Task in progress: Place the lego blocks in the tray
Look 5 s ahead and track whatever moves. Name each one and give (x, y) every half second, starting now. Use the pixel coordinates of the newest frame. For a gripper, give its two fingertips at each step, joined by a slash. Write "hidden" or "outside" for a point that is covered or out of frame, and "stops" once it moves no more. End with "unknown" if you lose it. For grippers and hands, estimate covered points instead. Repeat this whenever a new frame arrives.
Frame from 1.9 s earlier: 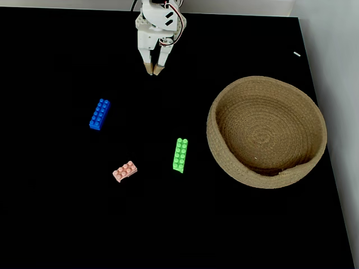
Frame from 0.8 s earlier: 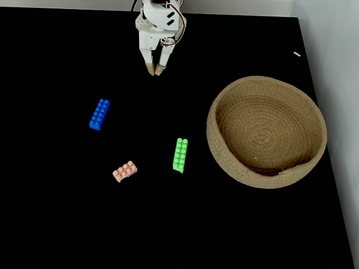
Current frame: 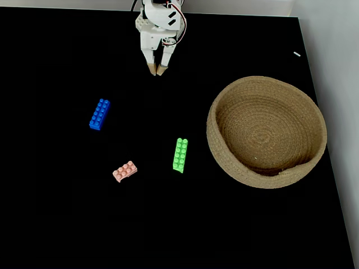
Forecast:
green lego block: (180, 155) (180, 155) (180, 155) (180, 155) (180, 155) (180, 155) (175, 155) (212, 117) (251, 114) (261, 131) (261, 131)
white robot gripper: (154, 75)/(159, 75) (153, 86)/(162, 87) (151, 109)/(175, 114) (164, 131)/(191, 134) (167, 140)/(193, 143) (170, 149)/(195, 151) (169, 149)/(186, 153) (201, 118)/(219, 116) (242, 105)/(267, 95) (214, 115)/(242, 108) (154, 134)/(175, 143)

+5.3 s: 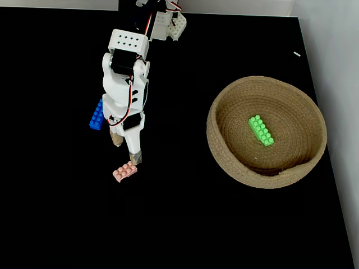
pink lego block: (125, 171) (125, 171) (125, 171) (123, 171) (142, 157) (204, 120) (250, 115) (250, 132) stops
white robot gripper: (118, 146)/(135, 164) (120, 156)/(136, 175) (123, 161)/(136, 178) (122, 164)/(132, 178) (141, 152)/(151, 162) (197, 118)/(215, 120) (223, 101)/(250, 98) (167, 92)/(197, 93) (116, 84)/(140, 92) (95, 91)/(115, 102) (96, 99)/(117, 107)

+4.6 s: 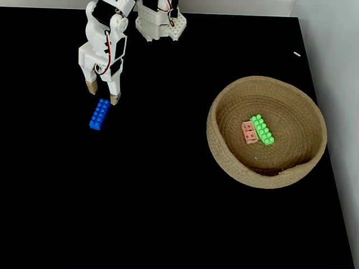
blue lego block: (99, 114) (99, 114) (95, 116) (102, 117) (154, 109) (223, 110) (249, 137) (252, 142) stops
white robot gripper: (94, 94)/(113, 104) (97, 100)/(118, 108) (92, 108)/(108, 115) (97, 113)/(111, 119) (147, 107)/(163, 109) (214, 102)/(237, 98) (246, 111)/(278, 103) (199, 104)/(221, 100) (150, 88)/(154, 87) (150, 79)/(154, 79) (153, 75)/(158, 75)

